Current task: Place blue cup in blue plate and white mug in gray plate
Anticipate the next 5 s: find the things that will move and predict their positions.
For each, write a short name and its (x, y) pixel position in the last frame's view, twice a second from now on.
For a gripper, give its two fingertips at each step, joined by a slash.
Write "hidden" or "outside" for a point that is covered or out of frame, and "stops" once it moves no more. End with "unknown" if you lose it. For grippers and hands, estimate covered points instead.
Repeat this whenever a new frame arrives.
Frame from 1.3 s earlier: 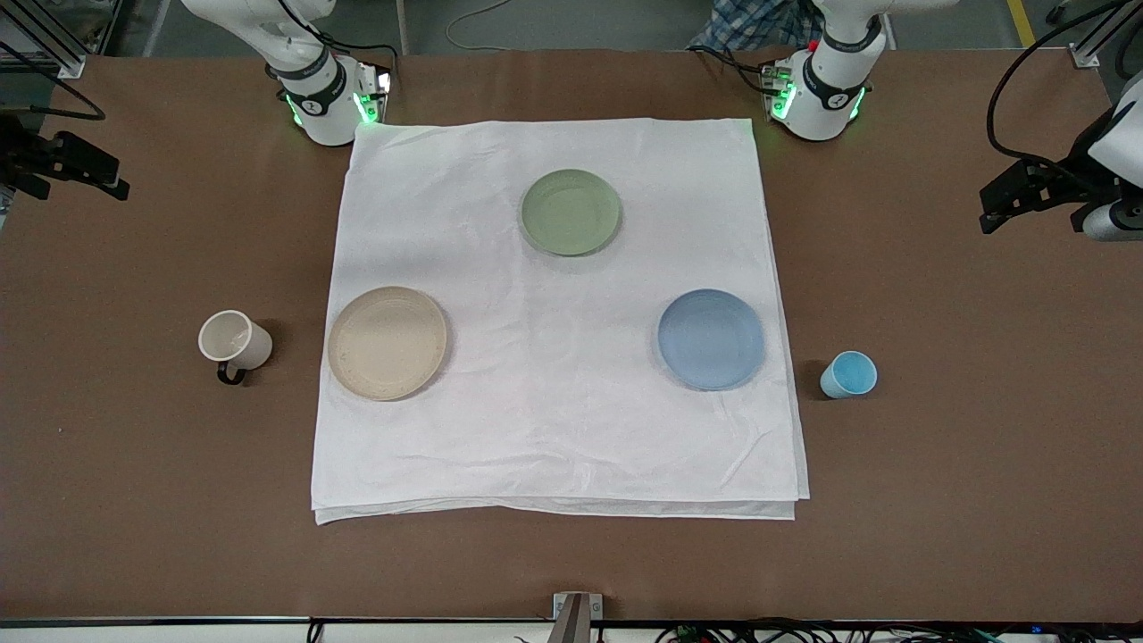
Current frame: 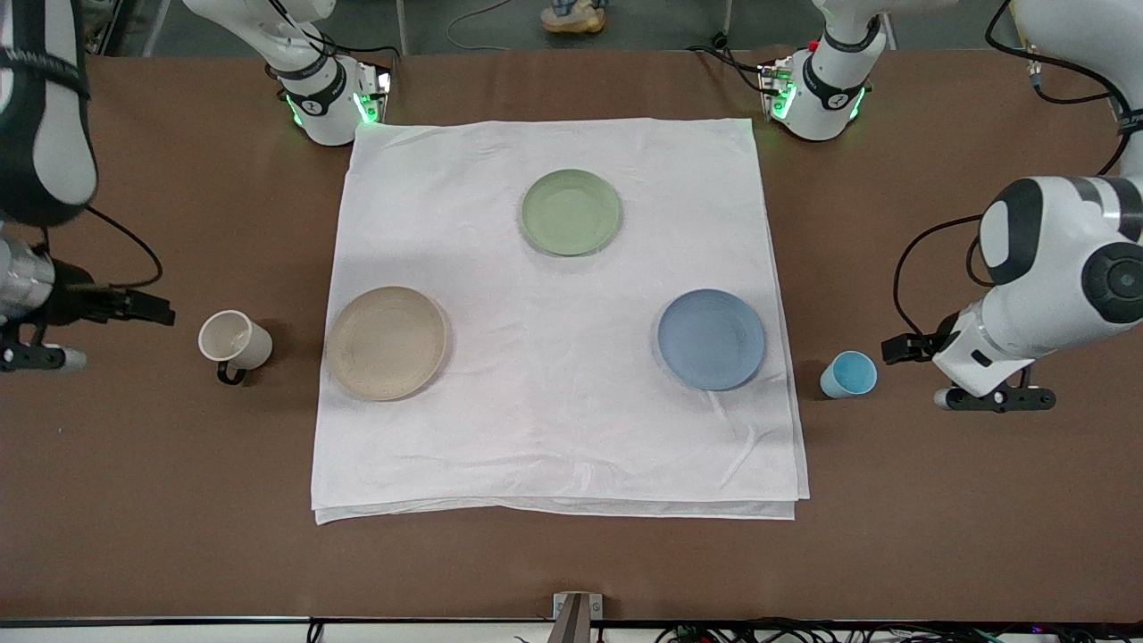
white mug with black handle: (234, 343) (234, 343) (247, 333) (299, 321) (380, 313) stops
blue cup: (848, 375) (848, 375) (848, 378) (826, 368) (758, 341) (713, 336) stops
robot's left gripper: (888, 360)/(946, 359) (865, 369)/(905, 367) (869, 374)/(877, 373) (862, 371)/(863, 371) (770, 336)/(771, 336) (726, 337)/(742, 335) (809, 342)/(866, 329) (934, 277)/(1007, 270) (960, 223)/(1038, 215) stops
robot's right gripper: (112, 319)/(172, 320) (195, 368)/(240, 373) (227, 364)/(248, 366) (279, 347)/(288, 350) (373, 339)/(381, 341) (348, 340)/(383, 351) (196, 304)/(257, 309) (96, 284)/(161, 283) (71, 269)/(139, 268) (57, 222)/(125, 222) (44, 184)/(115, 183)

